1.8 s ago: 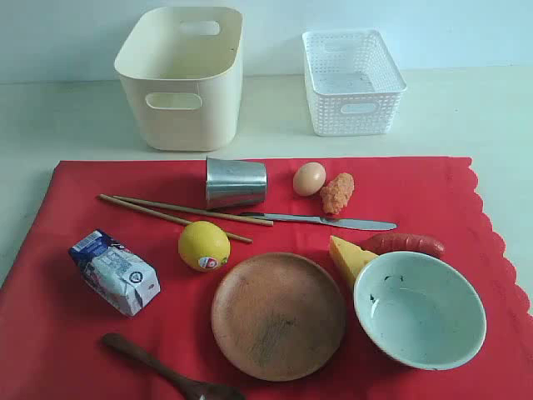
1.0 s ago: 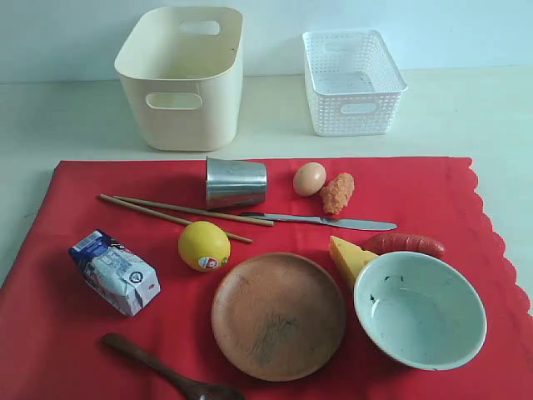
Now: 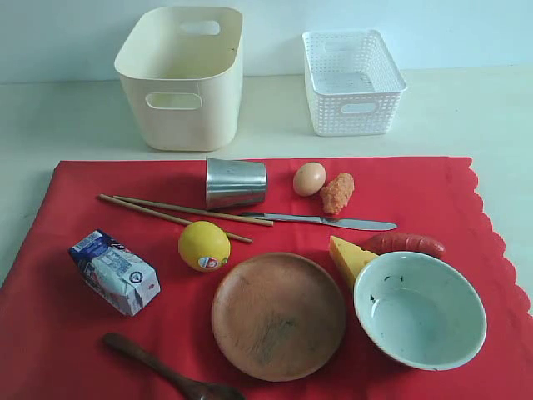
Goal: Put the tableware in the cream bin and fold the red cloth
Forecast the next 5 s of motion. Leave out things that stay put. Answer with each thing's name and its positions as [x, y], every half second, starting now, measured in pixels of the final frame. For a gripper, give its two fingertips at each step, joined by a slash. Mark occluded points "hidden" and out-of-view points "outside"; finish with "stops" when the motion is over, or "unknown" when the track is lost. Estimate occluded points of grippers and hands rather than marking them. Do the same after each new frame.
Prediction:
brown egg: [309, 179] [309, 179] [309, 179] [309, 179] [309, 179] [309, 179] [309, 179] [309, 179] [309, 179] [308, 180] [305, 136]
robot's right gripper: outside outside [509, 113]/[509, 113] [485, 136]/[485, 136] [456, 117]/[456, 117] [385, 123]/[386, 123] [323, 131]/[330, 129] [294, 156]/[331, 144] [292, 168]/[335, 157] [286, 184]/[324, 178] [285, 161]/[319, 157]

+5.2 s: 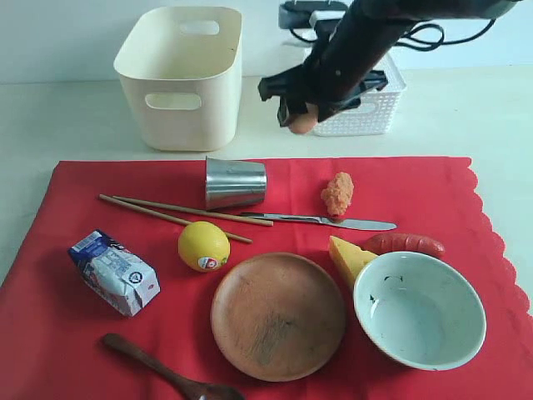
brown egg: [303, 118] [321, 94] [330, 84] [325, 94] [320, 100] [321, 101] [319, 100] [326, 103] [324, 103] stops
white perforated basket: [354, 83] [352, 84] [349, 85] [340, 88] [332, 91] stops
robot's right gripper: [282, 118]/[318, 114] [308, 38]/[342, 34] [316, 88]/[346, 82] [304, 97]/[333, 94] [299, 99]/[329, 94] [309, 37]/[357, 31] [333, 28]/[384, 24] [355, 17]/[411, 12] [378, 81]/[434, 72] [375, 150]/[428, 142] [347, 166]/[396, 164]

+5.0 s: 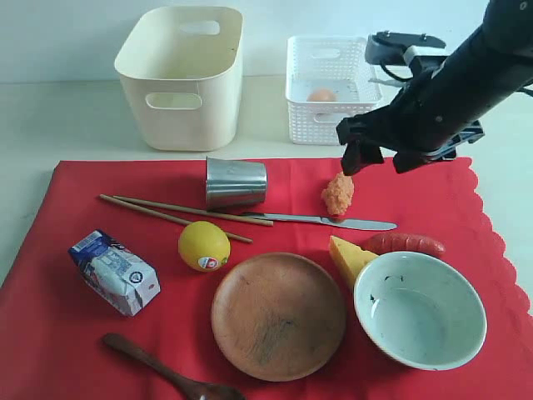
brown egg: [321, 101] [325, 103] [321, 102] [321, 100] [322, 101] [322, 102] [322, 102] [321, 101] [320, 101] [317, 94] [310, 82]
orange fried chicken piece: [337, 194] [337, 194] [337, 194] [339, 193] [342, 175] [348, 116] [340, 66] [318, 52] [324, 75] [329, 96] [332, 110]
robot's right gripper: [347, 166]/[396, 164] [322, 180]/[368, 168] [317, 196]/[362, 186] [321, 200]/[356, 192] [322, 182]/[357, 175] [328, 116]/[367, 108] [318, 57]/[359, 51] [292, 48]/[329, 42] [305, 72]/[338, 66] [313, 93]/[346, 84] [314, 78]/[360, 65]

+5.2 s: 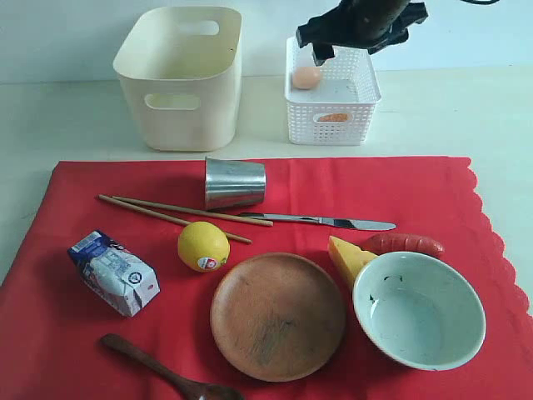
red sausage: [404, 246] [404, 246] [404, 246] [404, 246] [404, 246] [404, 246] [404, 246] [404, 246] [404, 244] [405, 230] [410, 195]
robot's right gripper: [319, 59]/[369, 48] [378, 95]/[393, 92] [415, 134]/[429, 131] [441, 154]/[455, 147] [428, 153]/[439, 143] [411, 220]/[424, 210] [397, 240]/[416, 221] [394, 248]/[408, 224] [393, 254]/[404, 234] [394, 247]/[404, 229] [398, 202]/[410, 182]

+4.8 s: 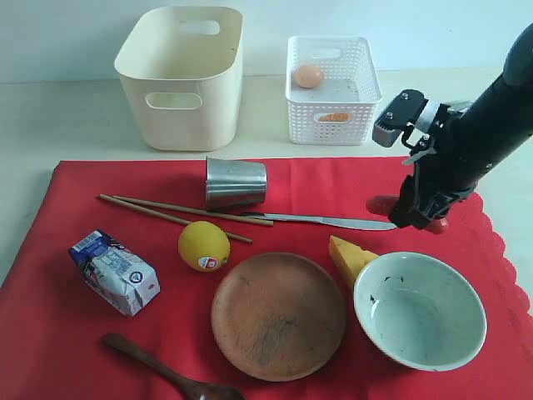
orange fried chicken piece: [333, 116] [333, 116] [333, 116] [333, 116] [333, 116] [333, 116] [335, 116] [340, 116] [344, 117] stops
red sausage: [406, 212] [411, 167] [395, 116] [371, 66] [347, 33] [332, 47] [334, 68] [342, 84] [351, 97] stops
robot's right gripper: [395, 222]/[406, 202] [399, 177]/[415, 158] [378, 120]/[399, 106] [355, 59]/[378, 54] [330, 31]/[352, 31] [317, 40]/[338, 40] [322, 67]/[341, 65] [324, 85]/[344, 82] [317, 55]/[356, 51] [265, 82]/[303, 85] [254, 82]/[294, 89]

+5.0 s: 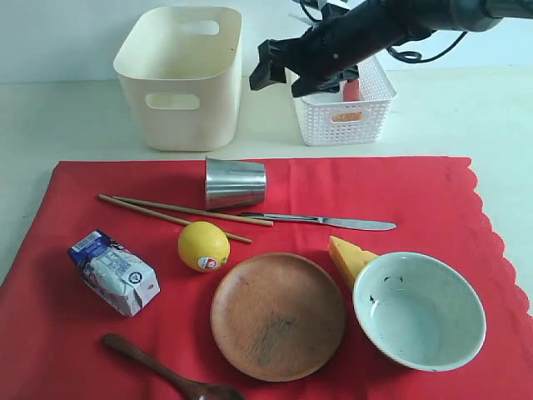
brown egg: hidden [305, 85] [314, 90] [315, 89] [306, 87] hidden hidden hidden hidden [301, 86] [301, 86]
orange fried chicken piece: [346, 116] [340, 119] [336, 121] stops
yellow lemon with sticker: [204, 246] [204, 246] [204, 246] [204, 246] [204, 246] [204, 246] [204, 246] [204, 246] [218, 180] [232, 113] [276, 57]
robot's right gripper: [254, 82]/[294, 89] [258, 96]/[297, 101] [250, 62]/[291, 67] [254, 73]/[290, 64] [191, 163]/[230, 136] [169, 238]/[214, 199] [178, 248]/[223, 213] [185, 263]/[226, 231] [187, 254]/[223, 226] [183, 142]/[220, 110] [248, 57]/[291, 48]

